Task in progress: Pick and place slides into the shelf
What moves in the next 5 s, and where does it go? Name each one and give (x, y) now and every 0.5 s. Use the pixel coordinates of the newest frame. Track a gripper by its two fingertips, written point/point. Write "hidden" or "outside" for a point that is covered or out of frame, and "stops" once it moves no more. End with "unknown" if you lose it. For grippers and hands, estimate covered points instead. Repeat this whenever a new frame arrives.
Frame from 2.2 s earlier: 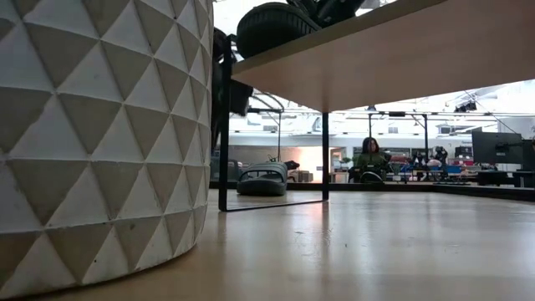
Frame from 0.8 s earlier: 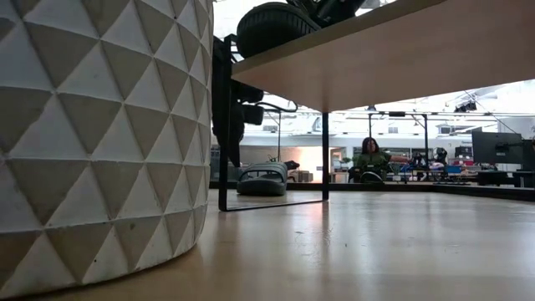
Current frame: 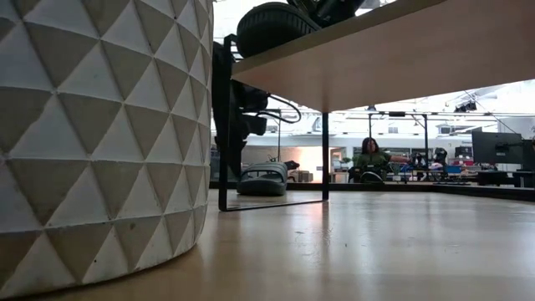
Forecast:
dark grey slide sandal: (262, 180) (270, 180) (278, 180) (283, 180) stops
triangle-patterned plant pot: (90, 140) (105, 140) (108, 140) (113, 140) stops
left gripper: (238, 181)/(232, 180) (246, 178)/(241, 178) (253, 175)/(249, 174) (254, 174)/(250, 173) (246, 162)/(242, 160) (251, 141)/(246, 138) (274, 133)/(268, 128) (291, 129)/(286, 122) (288, 142)/(283, 134) (289, 160)/(284, 154) (289, 171)/(282, 167)

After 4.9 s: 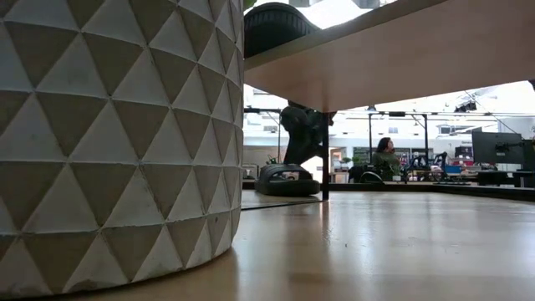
dark grey slide sandal: (285, 181) (287, 180) (289, 180) (288, 170) (289, 116) (313, 40) (301, 16) (289, 14) (282, 16) (279, 18) (278, 18)
left gripper: (288, 171)/(282, 167) (290, 171)/(285, 167) (293, 170)/(288, 167) (292, 160)/(288, 156) (288, 102)/(285, 99) (312, 28)/(308, 25) (299, 5)/(295, 2) (289, 3)/(284, 0) (282, 4)/(278, 1) stops

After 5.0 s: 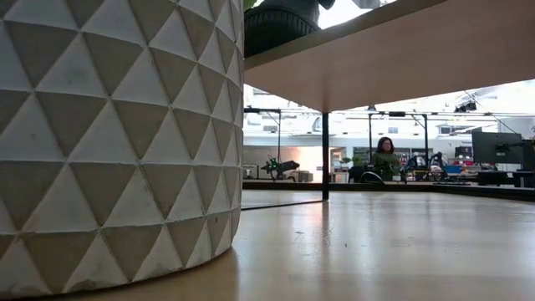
dark grey slide sandal: (278, 18) (277, 18) (277, 18) (277, 18) (277, 18) (286, 17) (314, 10) hidden hidden hidden hidden

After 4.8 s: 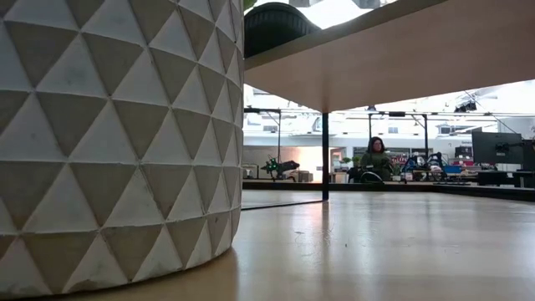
dark grey slide sandal: hidden hidden hidden hidden (349, 2) (358, 4) (368, 5) (378, 6) (386, 8) (387, 10) (377, 10)

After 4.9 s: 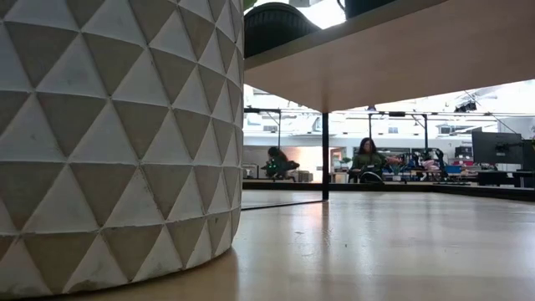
dark grey slide sandal: (378, 10) (373, 9) (368, 8) (366, 8) (367, 9) (368, 10) (369, 10) (371, 10) (368, 9) (362, 8) (362, 8)

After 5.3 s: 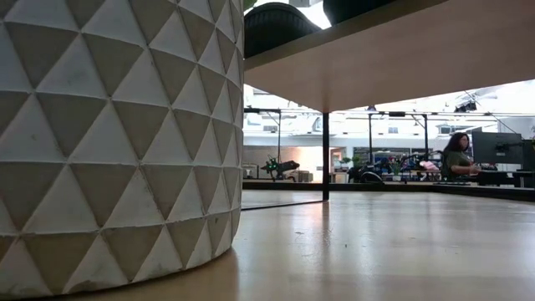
right gripper: outside outside outside outside outside outside outside outside (432, 115)/(406, 87) (436, 127)/(408, 103) (437, 130)/(410, 105)

